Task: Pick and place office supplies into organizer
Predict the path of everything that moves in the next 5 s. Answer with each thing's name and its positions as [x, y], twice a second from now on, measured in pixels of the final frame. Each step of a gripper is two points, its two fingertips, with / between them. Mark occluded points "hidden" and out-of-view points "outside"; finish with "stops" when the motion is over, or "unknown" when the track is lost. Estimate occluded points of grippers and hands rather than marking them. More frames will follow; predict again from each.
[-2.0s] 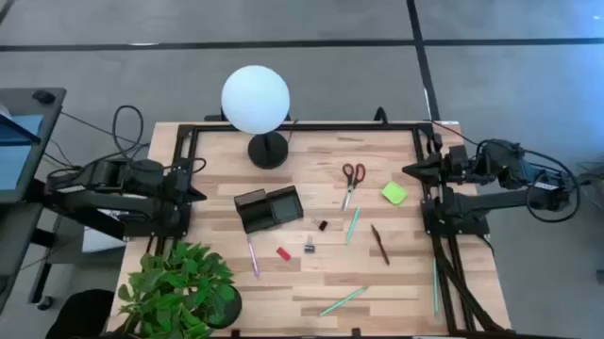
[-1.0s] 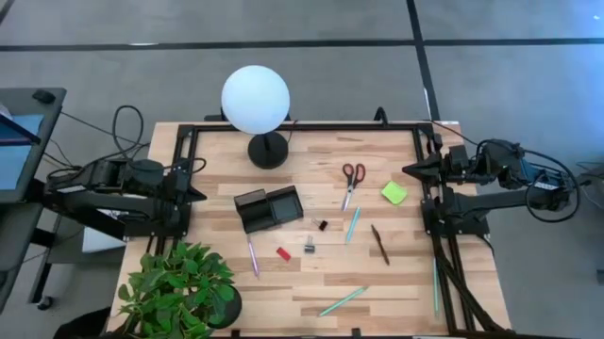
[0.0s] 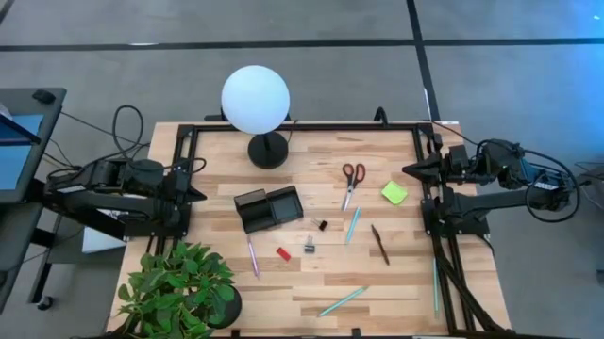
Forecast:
robot's left gripper: [208, 199]/[208, 199] [208, 199]/[208, 199] [208, 199]/[208, 199] [208, 199]/[208, 199] [208, 199]/[208, 199] [208, 199]/[208, 199] [209, 190]/[209, 190] [228, 167]/[228, 167] [248, 202]/[248, 202] [250, 213]/[250, 213] [248, 214]/[248, 214]
robot's right gripper: [402, 170]/[402, 170] [402, 170]/[402, 170] [402, 170]/[402, 170] [402, 170]/[402, 170] [402, 170]/[402, 170] [402, 170]/[402, 170] [402, 170]/[402, 170] [402, 170]/[402, 170] [402, 169]/[402, 169] [399, 163]/[399, 163] [347, 189]/[347, 189]

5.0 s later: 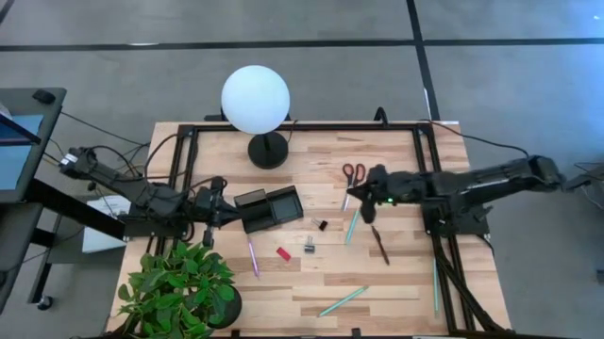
red-handled scissors: [352, 184] [352, 184] [352, 184] [352, 184] [353, 184] [353, 185] [327, 180] [304, 177] [262, 183] [244, 189] [242, 187]
robot's left gripper: [248, 214]/[248, 214] [248, 205]/[248, 205] [247, 207]/[247, 207] [247, 204]/[247, 204] [246, 205]/[246, 205] [246, 205]/[246, 205] [246, 205]/[246, 205] [246, 196]/[246, 196] [241, 193]/[241, 193] stops
robot's right gripper: [347, 189]/[347, 189] [359, 173]/[359, 173] [362, 175]/[365, 173] [363, 169]/[367, 167] [360, 168]/[364, 166] [359, 167]/[360, 166] [324, 155]/[325, 155] [307, 147]/[308, 147] [257, 154]/[258, 153] [243, 160]/[243, 159] [239, 167]/[239, 166]

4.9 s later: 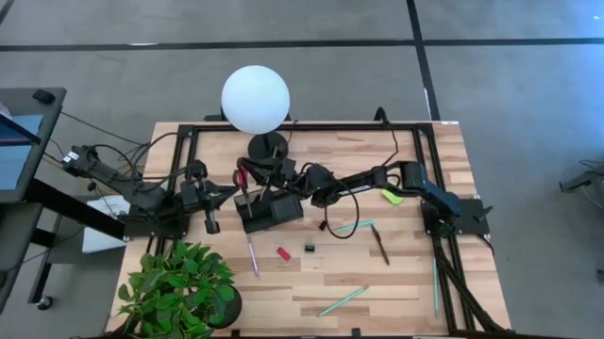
red-handled scissors: [243, 187] [240, 186] [237, 178] [232, 176] [222, 185] stops
robot's left gripper: [240, 186]/[240, 186] [238, 181]/[238, 181] [237, 169]/[237, 169] [242, 180]/[242, 180] [244, 188]/[244, 188] [240, 187]/[240, 187] [237, 189]/[237, 189] [224, 198]/[224, 198] [214, 208]/[217, 212] [213, 206]/[220, 213] [214, 201]/[221, 208]
robot's right gripper: [241, 165]/[241, 164] [232, 170]/[232, 169] [230, 177]/[230, 177] [229, 177]/[229, 177] [236, 172]/[236, 172] [242, 172]/[242, 172] [296, 153]/[296, 153] [335, 184]/[335, 183] [328, 192]/[328, 192] stops

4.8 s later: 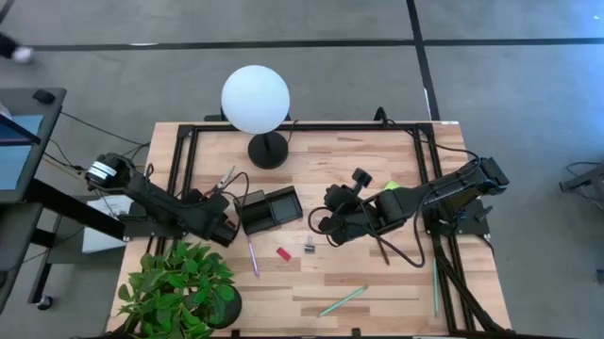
red-handled scissors: [217, 186] [219, 186] [221, 185] [224, 187] [234, 202] [251, 211] [255, 206] [255, 203] [254, 198] [239, 198] [228, 202]
robot's left gripper: [212, 203]/[219, 210] [215, 203]/[222, 208] [220, 208]/[221, 209] [203, 198]/[204, 198] [213, 225]/[213, 225] [229, 229]/[229, 229] [227, 229]/[227, 229] [232, 217]/[233, 217] [237, 207]/[237, 208] [222, 198]/[222, 198] [210, 215]/[210, 215]
robot's right gripper: [327, 190]/[327, 190] [329, 189]/[329, 189] [330, 188]/[330, 188] [330, 190]/[330, 190] [331, 201]/[331, 201] [331, 202]/[331, 202] [332, 202]/[332, 202] [332, 204]/[332, 204] stops

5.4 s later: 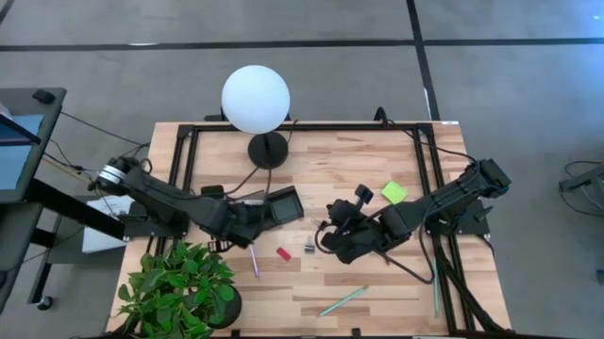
red-handled scissors: [241, 209] [246, 208] [254, 198] [258, 183] [260, 184] [262, 185] [265, 186] [270, 186] [276, 190] stops
black desk organizer: [269, 209] [273, 213] [279, 210] [284, 197] [280, 199] [277, 200] stops
robot's left gripper: [215, 218]/[215, 218] [218, 213]/[218, 213] [227, 194]/[227, 194] [229, 174]/[229, 174] [229, 175]/[229, 175] [234, 167]/[234, 167] [239, 167]/[235, 170] [252, 171]/[249, 176] [243, 212]/[245, 217] [252, 227]/[255, 232] [251, 228]/[255, 232]
robot's right gripper: [326, 207]/[326, 207] [317, 203]/[317, 203] [318, 197]/[318, 197] [319, 197]/[319, 197] [319, 201]/[319, 201] [319, 201]/[319, 201] [319, 201]/[319, 201] [320, 201]/[320, 201] [330, 228]/[330, 228] [358, 239]/[358, 239] [376, 218]/[376, 218]

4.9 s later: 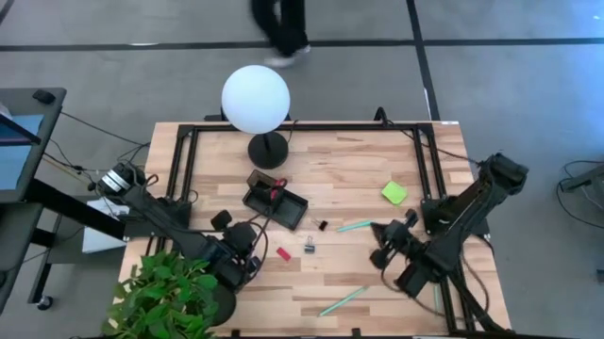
dark brown pen: [380, 245] [380, 245] [380, 245] [380, 245] [380, 245] [380, 245] [380, 245] [380, 245] [376, 247] [372, 249] [346, 236]
robot's left gripper: [252, 230]/[255, 234] [250, 216]/[253, 220] [249, 217]/[252, 222] [247, 214]/[251, 218] [247, 215]/[251, 219] [248, 211]/[252, 215] stops
robot's right gripper: [372, 223]/[372, 223] [367, 224]/[367, 224] [365, 243]/[365, 243] [366, 259]/[366, 259] [370, 258]/[370, 258] [372, 264]/[373, 258] [384, 258]/[386, 255] [384, 261]/[386, 258] [384, 259]/[387, 256] [381, 256]/[382, 254] [360, 249]/[360, 249]

